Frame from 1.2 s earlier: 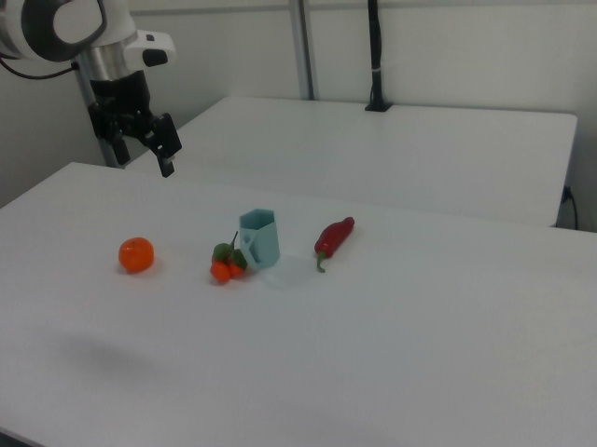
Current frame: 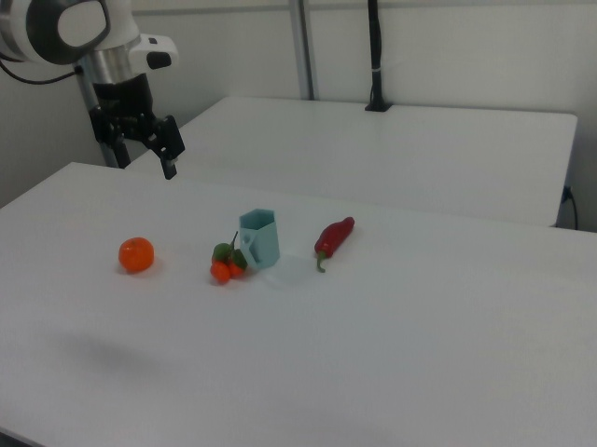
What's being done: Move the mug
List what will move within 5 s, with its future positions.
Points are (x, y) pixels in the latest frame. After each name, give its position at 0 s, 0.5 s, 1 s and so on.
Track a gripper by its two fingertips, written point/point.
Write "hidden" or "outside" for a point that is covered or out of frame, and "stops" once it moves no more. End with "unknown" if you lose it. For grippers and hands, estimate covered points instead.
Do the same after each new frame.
teal hexagonal mug: (259, 239) (259, 239) (259, 239) (259, 239) (259, 239) (259, 239) (260, 239) (261, 239) (260, 232) (256, 213) (231, 215)
gripper: (172, 177)/(130, 168) (200, 182)/(160, 174) (230, 198)/(192, 191) (254, 230)/(217, 222) (265, 245)/(230, 239) (265, 256)/(240, 253) (264, 257)/(246, 254) (261, 257)/(250, 255) (261, 255)/(251, 254) (258, 235)/(248, 234) (238, 194)/(227, 193)

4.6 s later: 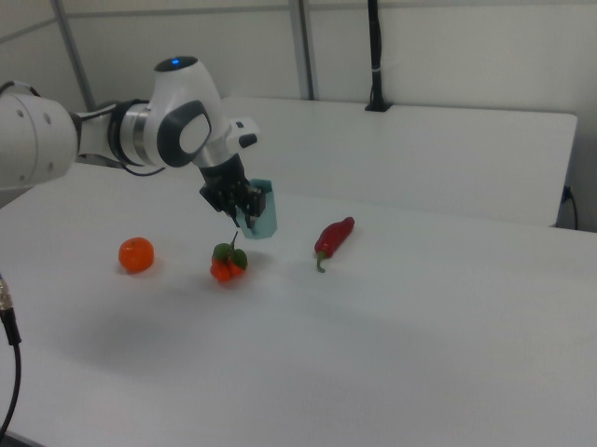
teal hexagonal mug: (256, 210) (225, 217) (193, 224) (185, 263) (183, 311) (185, 325) (188, 326) (192, 327) stops
gripper: (255, 228)/(244, 227) (231, 193)/(220, 192) (191, 220)/(179, 219) (170, 292)/(157, 290) (173, 335)/(160, 333) (188, 346)/(175, 344) (192, 346)/(179, 343) (196, 349)/(171, 344) (189, 340)/(149, 332) (177, 259)/(136, 252) (141, 187)/(101, 176)

